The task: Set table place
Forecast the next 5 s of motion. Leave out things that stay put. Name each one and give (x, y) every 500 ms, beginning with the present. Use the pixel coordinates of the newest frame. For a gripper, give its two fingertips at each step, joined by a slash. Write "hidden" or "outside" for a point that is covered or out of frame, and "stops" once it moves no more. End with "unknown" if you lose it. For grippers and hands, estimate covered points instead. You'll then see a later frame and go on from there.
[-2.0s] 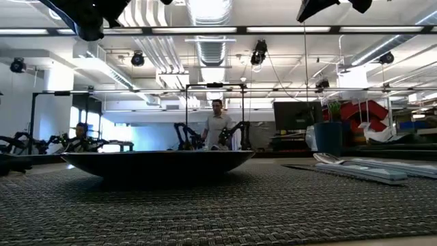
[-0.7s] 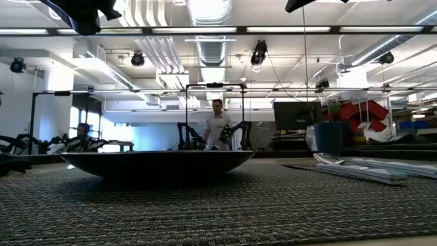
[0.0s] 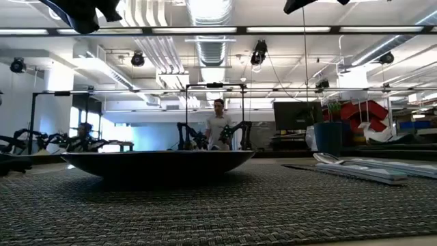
dark glazed plate: (159, 167) (159, 167) (161, 167) (177, 167) (196, 167) (196, 167) (196, 167) (184, 164) (175, 160) (189, 164) (213, 174)
gray woven placemat: (213, 200) (213, 200) (214, 200) (220, 202) (225, 204) (226, 204) (226, 204) (226, 204) (223, 204) stops
knife with pale blue handle: (352, 173) (352, 173) (354, 173) (370, 173) (388, 174) (389, 174) (391, 174) (390, 174) (386, 174) stops
spoon with pale blue handle: (375, 165) (375, 165) (377, 165) (386, 164) (398, 163) (399, 163) (400, 163) (399, 163) (395, 163) stops
left gripper: (116, 20)/(121, 18) (90, 117)/(94, 116) (59, 144)/(66, 142) (71, 168)/(78, 166) (95, 171)/(99, 169) (93, 169)/(98, 166) (88, 167)/(94, 164) (89, 166)/(96, 164) (90, 166)/(96, 164) (92, 167)/(99, 165) (96, 167)/(103, 165)
right gripper: (284, 12)/(287, 14) (289, 52)/(293, 55) (343, 117)/(348, 119) (375, 134)/(381, 137) (363, 134)/(369, 136) (304, 127)/(313, 135) (275, 145)/(292, 162) (265, 146)/(277, 156) (274, 127)/(279, 131) (284, 108)/(291, 120) (288, 96)/(295, 119)

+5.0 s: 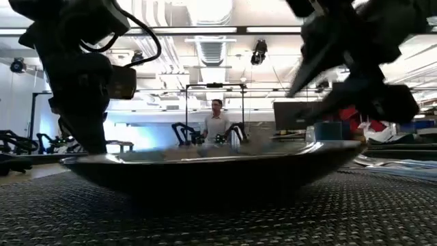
dark glazed plate: (213, 174) (221, 178) (206, 174) (203, 173) (199, 172) stops
left gripper: (96, 167)/(103, 165) (98, 168)/(105, 165) (121, 168)/(128, 166) (120, 165)/(128, 163) (120, 162)/(127, 160) (119, 159)/(126, 156) (126, 135)/(132, 132) (132, 111)/(138, 108) (139, 87)/(144, 83) (136, 96)/(143, 93) (135, 101)/(141, 97)
right gripper: (288, 96)/(295, 119) (305, 92)/(319, 113) (313, 98)/(322, 111) (314, 94)/(323, 106) (314, 90)/(325, 101) (314, 85)/(326, 96) (314, 64)/(324, 72) (314, 43)/(323, 48) (314, 21)/(322, 24) (308, 39)/(315, 40) (304, 53)/(311, 53)

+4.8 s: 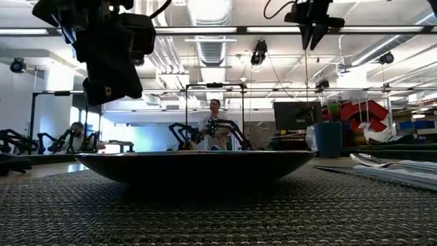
blue cup: (328, 139) (328, 139) (328, 139) (328, 139) (328, 139) (328, 139) (328, 139) (328, 139) (329, 139) (336, 133) (347, 122)
left gripper: (135, 99)/(141, 96) (135, 103)/(141, 100) (135, 105)/(141, 102) (133, 105)/(139, 102) (130, 105)/(137, 102) (130, 106)/(137, 103) (130, 107)/(137, 105) (130, 109)/(137, 106) (128, 113)/(134, 110) (126, 116)/(132, 112) (125, 117)/(131, 114)
right gripper: (305, 50)/(311, 50) (304, 58)/(311, 58) (303, 64)/(311, 64) (307, 76)/(315, 76) (310, 87)/(318, 87) (311, 99)/(320, 99) (313, 111)/(322, 111) (314, 123)/(324, 123) (320, 132)/(326, 131) (328, 129)/(332, 128) (336, 117)/(341, 116)

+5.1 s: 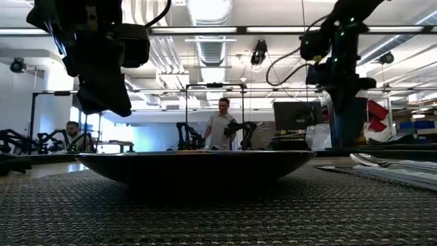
blue cup: (349, 120) (367, 127) (371, 129) (365, 129) (361, 132) (356, 135) stops
left gripper: (124, 118)/(131, 114) (124, 118)/(131, 115) (124, 118)/(130, 115) (124, 118)/(130, 115) (123, 118)/(130, 115) (122, 119)/(129, 115) (122, 118)/(129, 115) (89, 132)/(94, 130) (1, 154)/(7, 150) outside outside
right gripper: (338, 115)/(343, 113) (356, 124)/(361, 122) (359, 128)/(365, 126) (352, 128)/(358, 127) (348, 128)/(354, 127) (343, 126)/(350, 125) (325, 104)/(333, 107) (292, 47)/(298, 52) (290, 23)/(294, 26) (294, 21)/(298, 24) (299, 23)/(303, 26)

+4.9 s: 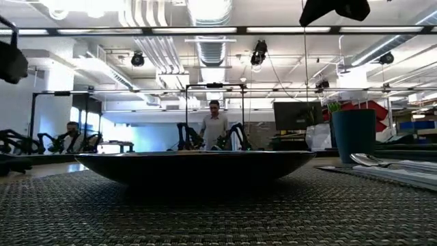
dark cloth napkin: (11, 165) (13, 165) (29, 166) (33, 167) stops

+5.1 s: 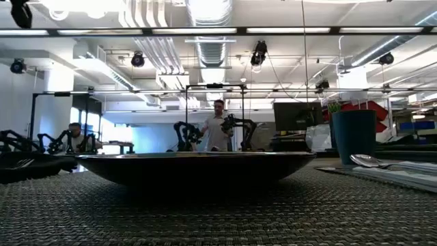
left gripper: outside outside outside outside (97, 16)/(98, 12) (100, 20)/(101, 15) (103, 23)/(104, 18) (105, 26)/(105, 20) (105, 28)/(105, 23) (105, 35)/(105, 30) (107, 53)/(107, 48)
right gripper: outside outside outside outside outside outside outside (345, 5)/(343, 9) (337, 29)/(336, 34) (335, 53)/(333, 58) (335, 67)/(335, 72)

